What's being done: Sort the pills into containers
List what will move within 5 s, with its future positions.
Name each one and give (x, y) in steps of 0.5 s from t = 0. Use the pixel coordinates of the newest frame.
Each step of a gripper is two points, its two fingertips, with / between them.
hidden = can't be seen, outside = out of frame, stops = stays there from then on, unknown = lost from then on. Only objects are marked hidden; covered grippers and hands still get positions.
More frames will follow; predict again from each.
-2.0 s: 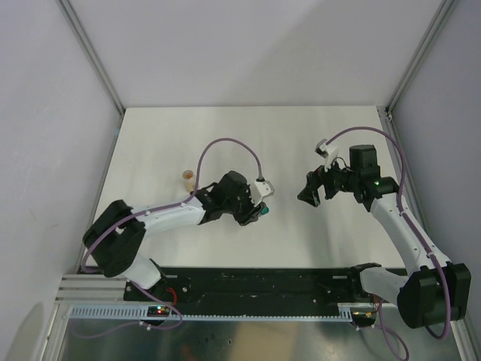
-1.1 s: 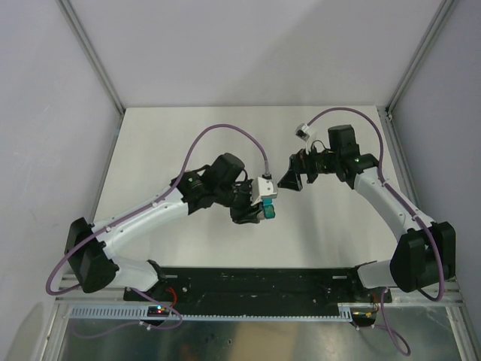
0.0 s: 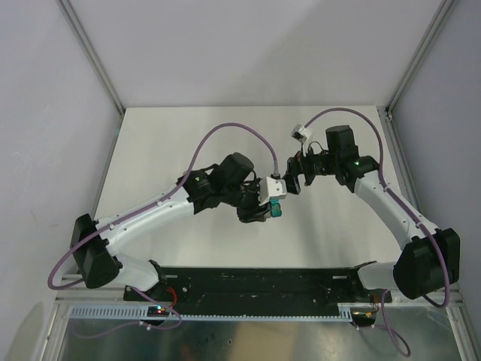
teal and grey pill box: (272, 210) (271, 207) (271, 204) (269, 203) (271, 200) (271, 196) stops
robot's left gripper: (264, 208)/(266, 220) (262, 206)/(264, 217) (263, 203)/(265, 214) (262, 202)/(264, 213) (263, 198)/(266, 209) (263, 194)/(266, 206) (263, 190)/(267, 201) stops
robot's right gripper: (275, 187)/(286, 173) (272, 195)/(279, 179) (272, 204)/(279, 188) (272, 204)/(279, 188) (274, 196)/(280, 183) (272, 196)/(276, 188) (273, 197)/(275, 190) (277, 193)/(280, 185) (275, 185)/(278, 179) (271, 193)/(273, 189) (272, 194)/(273, 191)

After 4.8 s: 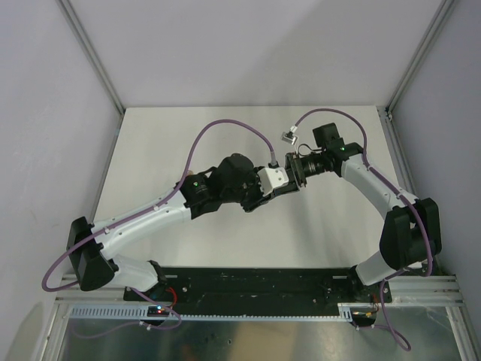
robot's left gripper: (263, 190)/(268, 201) (263, 189)/(268, 200) (264, 189)/(269, 200) (263, 182)/(274, 206) (262, 185)/(272, 212) (265, 182)/(270, 209) (275, 198)/(276, 211) (276, 202)/(277, 207) stops

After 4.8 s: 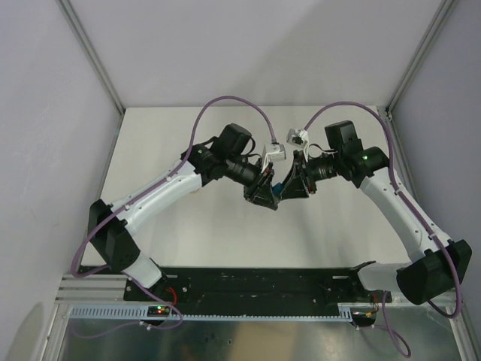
teal and grey pill box: (274, 193) (274, 194) (274, 194) (275, 194) (276, 193) (279, 183) (282, 180) (281, 177) (279, 172) (277, 167) (276, 173)
robot's left gripper: (277, 204)/(278, 208) (277, 204)/(278, 208) (277, 205)/(278, 208) (277, 203)/(278, 209) (272, 191)/(277, 210) (242, 163)/(254, 184) (229, 159)/(245, 178) (227, 161)/(244, 180) (218, 152)/(238, 170) stops
robot's right gripper: (278, 196)/(278, 192) (277, 199)/(278, 190) (277, 197)/(277, 193) (277, 197)/(277, 193) (278, 197)/(279, 193) (282, 184)/(284, 181) (284, 180)/(287, 179) (283, 183)/(286, 183) (284, 178)/(288, 177) (279, 169)/(283, 168) (276, 174)/(279, 174)

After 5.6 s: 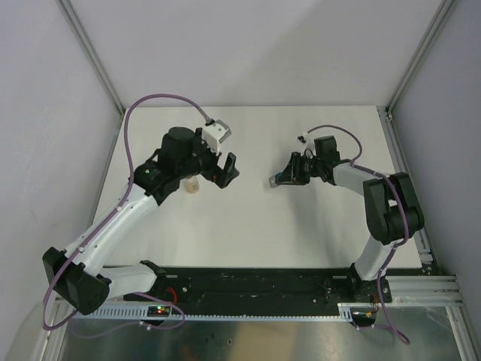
teal and grey pill box: (278, 180) (279, 183) (281, 187) stops
robot's left gripper: (218, 155)/(238, 172) (218, 156)/(238, 172) (219, 156)/(238, 173) (219, 156)/(238, 173) (218, 158)/(238, 175) (218, 156)/(237, 174) (217, 157)/(237, 174) (209, 155)/(231, 172) (193, 149)/(218, 163) (171, 148)/(198, 157) (155, 152)/(184, 158)
robot's right gripper: (277, 181)/(281, 182) (279, 184)/(282, 185) (280, 187)/(283, 188) (279, 188)/(285, 190) (280, 187)/(287, 190) (283, 188)/(292, 190) (288, 188)/(297, 190) (294, 183)/(305, 184) (303, 174)/(317, 172) (314, 171)/(331, 166) (320, 169)/(346, 162)

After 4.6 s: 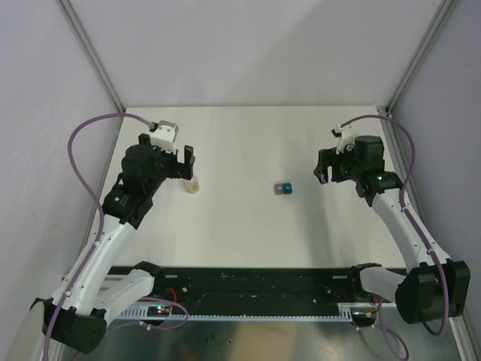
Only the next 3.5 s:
robot's left gripper: (165, 149)/(193, 156) (153, 153)/(182, 159) (149, 160)/(178, 165) (149, 167)/(178, 172) stops
robot's right gripper: (315, 171)/(335, 166) (322, 168)/(348, 161) (333, 170)/(362, 163) (342, 178)/(372, 173) (335, 192)/(364, 185) stops

